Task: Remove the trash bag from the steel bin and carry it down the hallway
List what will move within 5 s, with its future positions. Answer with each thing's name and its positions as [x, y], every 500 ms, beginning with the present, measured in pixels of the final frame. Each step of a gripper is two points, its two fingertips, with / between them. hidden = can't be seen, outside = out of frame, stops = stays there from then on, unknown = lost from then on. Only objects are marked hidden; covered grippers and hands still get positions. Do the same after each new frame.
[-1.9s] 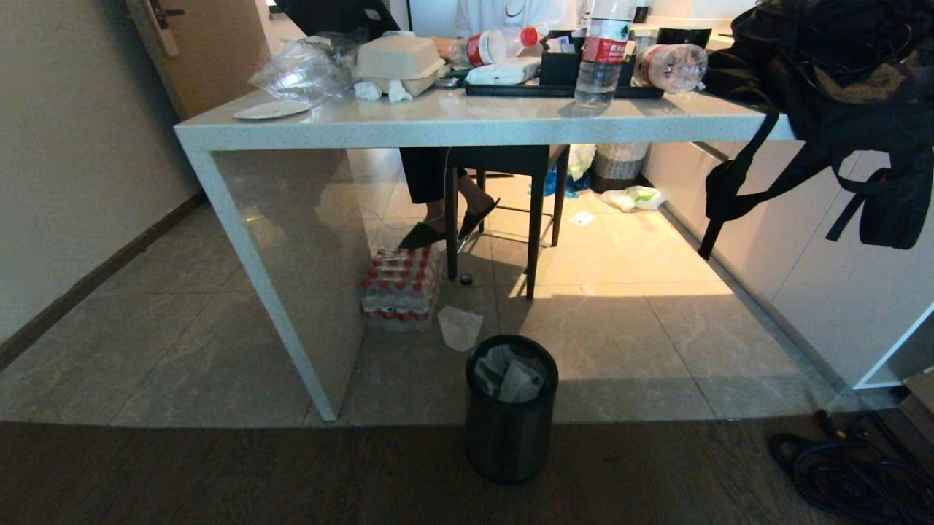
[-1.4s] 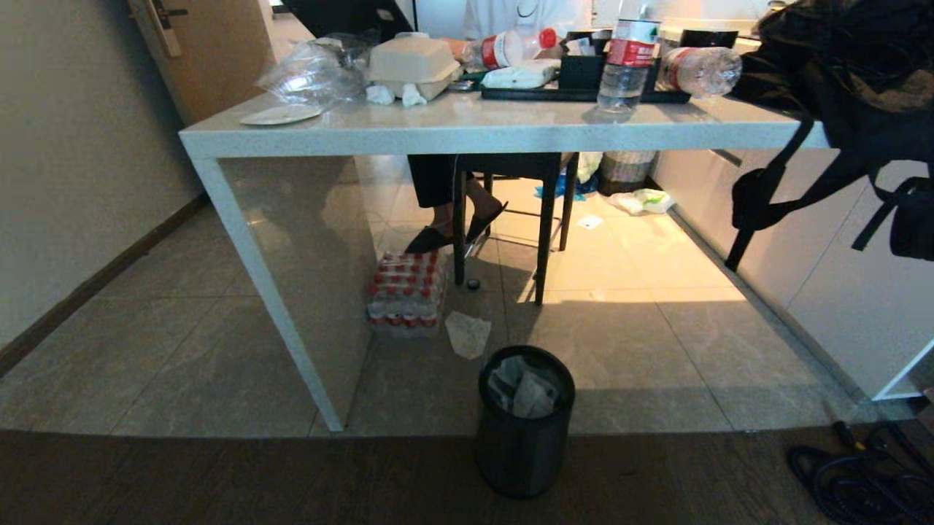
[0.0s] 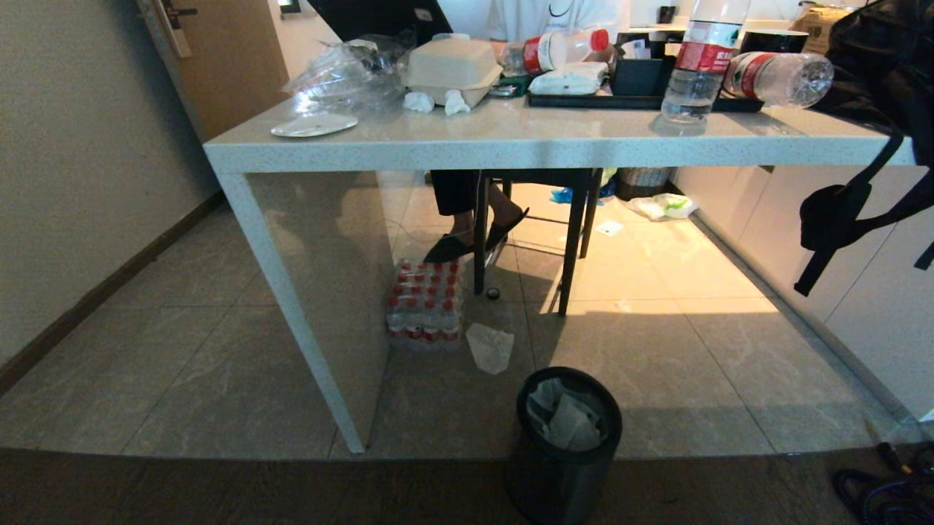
steel bin outer shell: [563, 445] [565, 433] [567, 413] [572, 393] [577, 375] [584, 358] [590, 350] [594, 346] stops
inner bin bucket with black base: [560, 454] [562, 440] [564, 420] [569, 400] [574, 380] [580, 362] [585, 352] [589, 347] stops
white plastic trash bag: [565, 417] [566, 408] [570, 393] [575, 380] [582, 368] [590, 357] [596, 350] [601, 346] stops

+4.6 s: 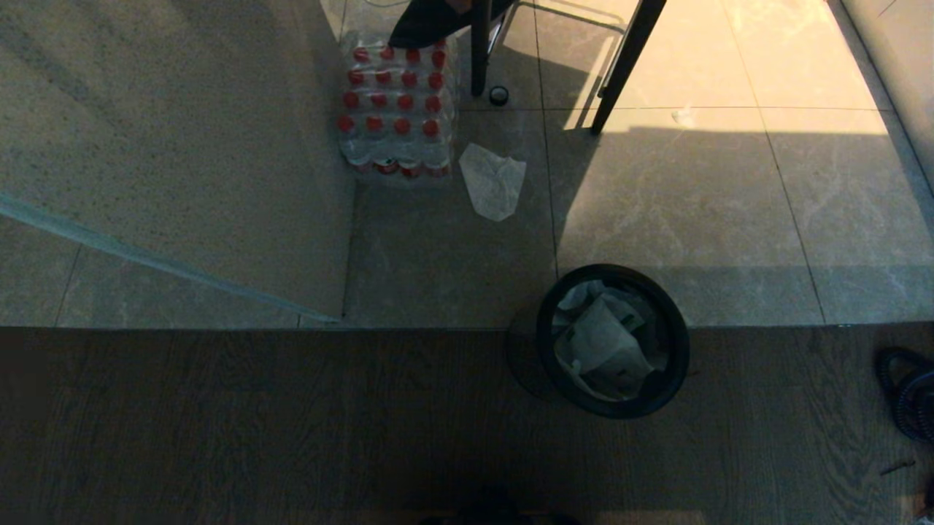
robot's right gripper: outside outside [742, 359]/[744, 360] [707, 357]/[708, 357] [717, 344]/[719, 345] [701, 327]/[722, 332] [667, 324]/[715, 333] [642, 343]/[698, 351] [650, 357]/[670, 358] [658, 355]/[674, 356] [682, 353]/[684, 353]

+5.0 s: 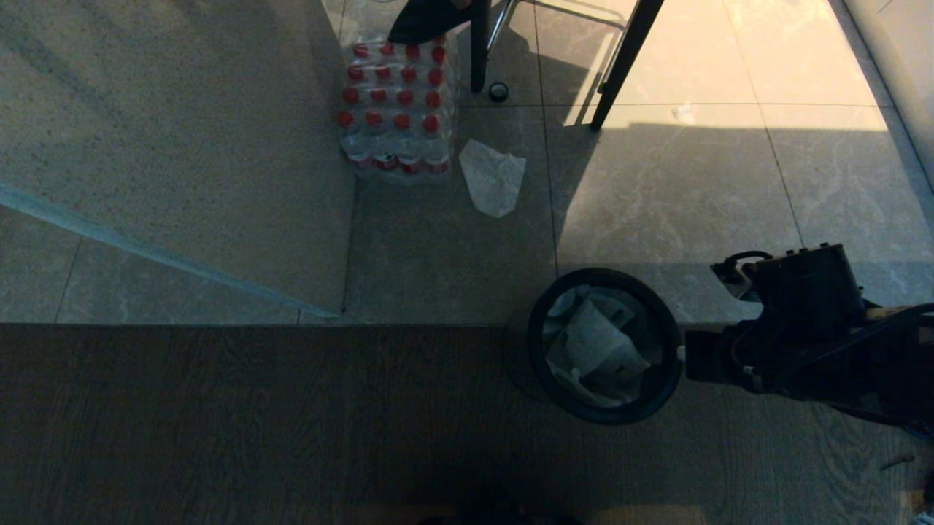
steel bin outer shell: [593, 346] [593, 346] [593, 346] [593, 346] [594, 346] [601, 345] [628, 337] [667, 328] [719, 321] [766, 305] [800, 273]
inner bin bucket with black base: [588, 344] [588, 344] [589, 344] [589, 344] [589, 344] [593, 345] [600, 344] [603, 344] [607, 341] [616, 337] [616, 337]
white plastic trash bag: [600, 346] [600, 346] [600, 346] [601, 346] [601, 346] [606, 346] [623, 341] [625, 340] hidden hidden [632, 340]
robot's right gripper: [682, 353]/[684, 353] [671, 346]/[695, 348] [659, 340]/[713, 341] [651, 344]/[714, 333] [669, 344]/[682, 341] [673, 339]/[686, 337] [711, 326]/[726, 324] [765, 308]/[782, 305] [846, 299]/[867, 297] [919, 281]/outside outside

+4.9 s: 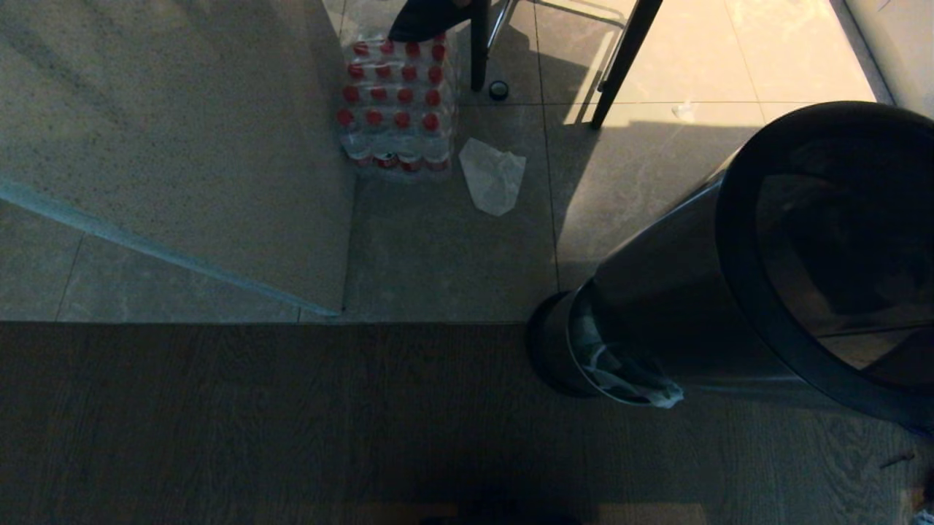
steel bin outer shell: [795, 274] [828, 265] [868, 262] [892, 268] [880, 299] [891, 300] [861, 324] [847, 332] [851, 367] [859, 402] [854, 431]

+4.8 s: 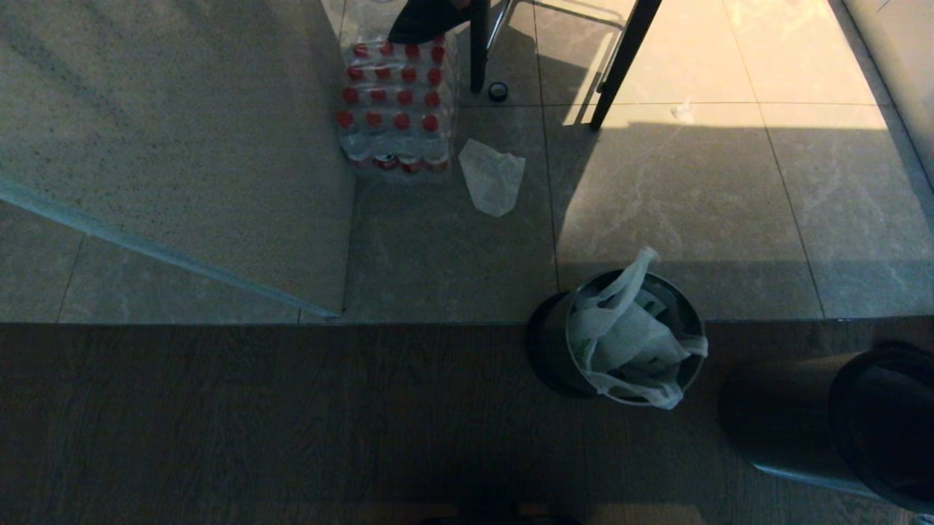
steel bin outer shell: [857, 427] [850, 437] [857, 440] [866, 442] stops
robot's right gripper: outside outside outside outside outside [916, 390]/outside [841, 409]/[843, 409] [759, 345]/[761, 346] [756, 365]/[758, 366] [753, 395]/[754, 397] [754, 404]/[754, 405]

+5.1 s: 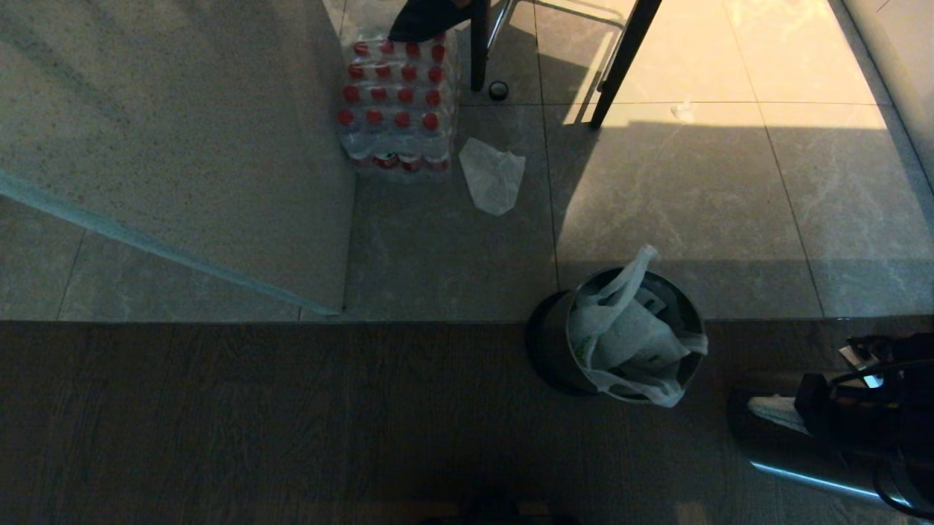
robot's right gripper: [755, 409]/[756, 410] [744, 429]/[745, 430] [729, 397]/[730, 398] [716, 384]/[717, 385] [710, 378]/[711, 379] [704, 369]/[705, 370] [699, 364]/[707, 371] [695, 355]/[721, 385] [704, 345]/[735, 385] [697, 347]/[732, 389] [674, 360]/[712, 401]

